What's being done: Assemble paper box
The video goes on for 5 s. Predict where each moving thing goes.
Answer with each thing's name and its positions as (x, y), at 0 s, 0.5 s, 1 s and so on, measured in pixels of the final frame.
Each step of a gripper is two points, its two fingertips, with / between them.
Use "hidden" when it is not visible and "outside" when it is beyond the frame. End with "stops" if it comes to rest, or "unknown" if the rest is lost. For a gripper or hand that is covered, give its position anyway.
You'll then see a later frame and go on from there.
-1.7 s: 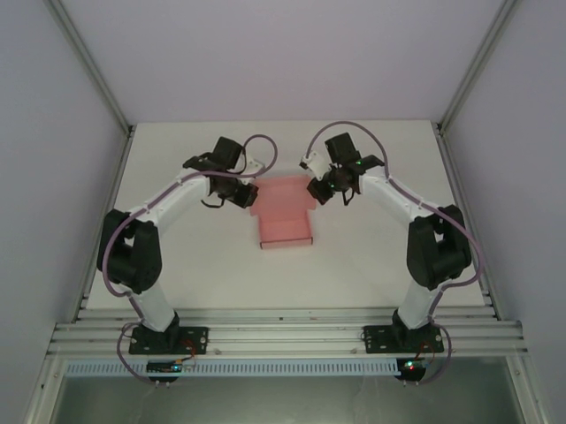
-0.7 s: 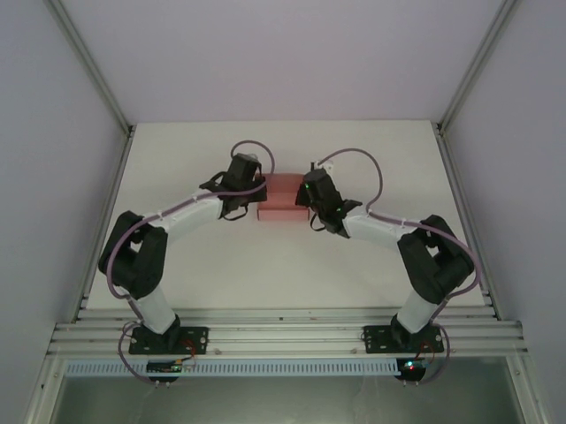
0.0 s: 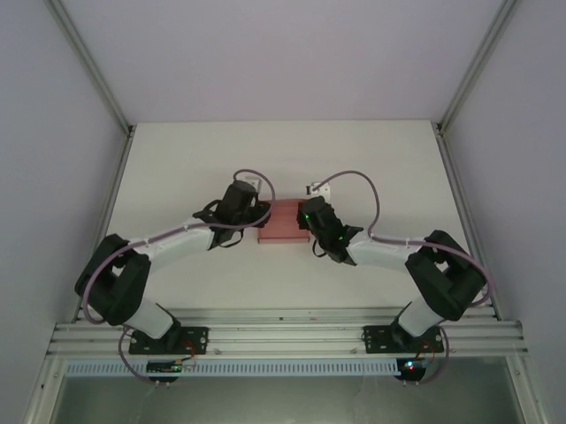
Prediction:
robot's left gripper: (258, 204)/(269, 205) (246, 210)/(272, 213) (254, 200)/(270, 203) (262, 199)/(268, 200) (254, 201)/(264, 203) (262, 198)/(262, 198) (263, 195)/(263, 195) (264, 215)/(266, 215) (248, 230)/(275, 232) (233, 211)/(259, 203) (255, 224)/(272, 217)
robot's right gripper: (302, 201)/(308, 201) (299, 213)/(315, 211) (305, 196)/(323, 192) (299, 206)/(310, 203) (309, 188)/(324, 182) (308, 186)/(308, 185) (303, 189)/(304, 188) (307, 206)/(307, 206) (306, 216)/(307, 216) (310, 233)/(311, 232) (309, 234)/(311, 234)

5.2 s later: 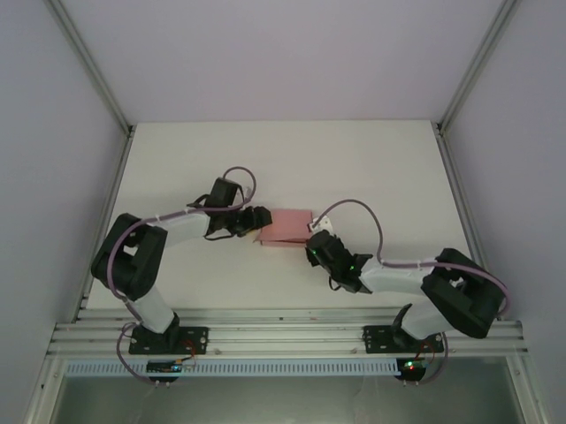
pink paper box: (287, 228) (287, 228) (283, 227) (282, 227) (292, 223) (304, 219) (303, 219) (300, 220) (291, 228) (284, 239) (285, 241)
robot's left gripper: (261, 226)/(273, 220) (264, 226)/(270, 223) (263, 225)/(265, 223) (263, 226)/(265, 224) (254, 213)/(266, 206) (272, 204)/(291, 232) (281, 208)/(293, 239) (287, 216)/(292, 230) (272, 224)/(275, 237) (266, 235)/(270, 247) (269, 237)/(272, 248)
robot's right gripper: (308, 239)/(315, 236) (313, 259)/(339, 246) (309, 218)/(332, 222) (293, 219)/(305, 226) (298, 209)/(303, 214) (316, 201)/(319, 211) (320, 208)/(324, 219) (320, 206)/(326, 223) (336, 186)/(357, 189) (324, 221)/(342, 198) (306, 227)/(314, 209)

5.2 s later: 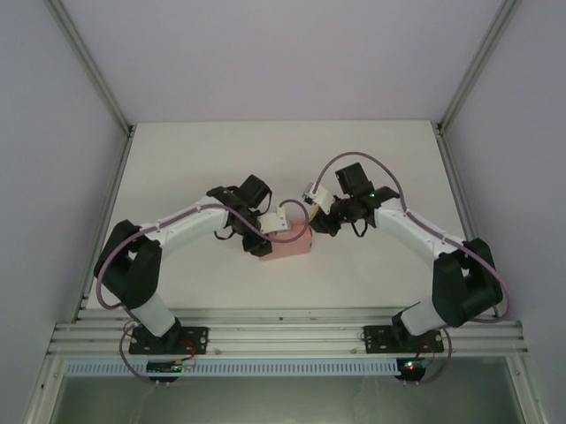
robot's left gripper: (269, 237)/(272, 248) (268, 233)/(272, 245) (268, 231)/(272, 242) (267, 227)/(273, 241) (259, 201)/(277, 227) (243, 219)/(259, 232) (253, 224)/(253, 224) (254, 219)/(254, 219) (254, 220)/(254, 220) (256, 220)/(256, 220) (259, 236)/(259, 236)

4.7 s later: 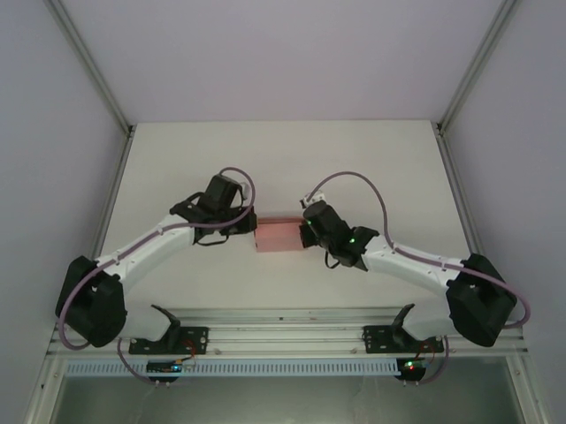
pink paper box: (281, 234) (283, 237) (284, 240) (284, 243) (284, 243) (284, 243) (284, 243) (284, 243) (284, 241) (286, 229) (290, 211)
robot's left gripper: (257, 223)/(257, 223) (260, 237)/(260, 237) (256, 235)/(273, 237) (240, 227)/(270, 229) (246, 222)/(267, 216) (261, 227)/(263, 227) (258, 226)/(266, 225) (222, 207)/(248, 200) (190, 228)/(218, 218) (187, 230)/(215, 220) (186, 229)/(214, 219)
robot's right gripper: (303, 221)/(304, 220) (304, 229)/(308, 227) (291, 241)/(315, 228) (293, 225)/(318, 215) (305, 233)/(328, 230) (304, 239)/(317, 234) (304, 237)/(316, 231) (283, 231)/(302, 210) (281, 250)/(287, 226) (285, 228)/(286, 216) (290, 209)/(287, 194)

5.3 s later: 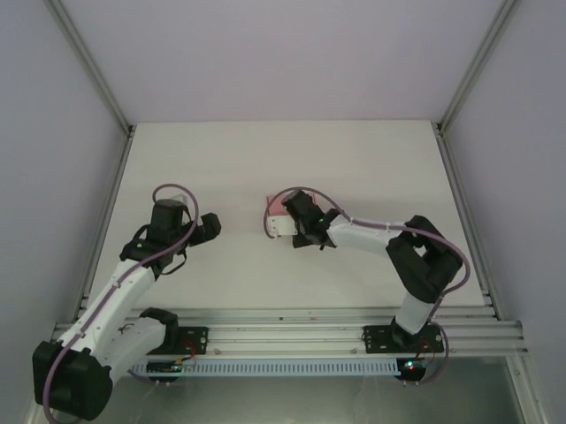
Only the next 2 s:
robot's left gripper: (185, 229)/(214, 219) (166, 216)/(198, 208) (152, 218)/(184, 212) (156, 214)/(186, 209) unknown
robot's right gripper: (294, 231)/(291, 202) (347, 184)/(378, 169) (365, 211)/(393, 207) (369, 199)/(398, 197) unknown

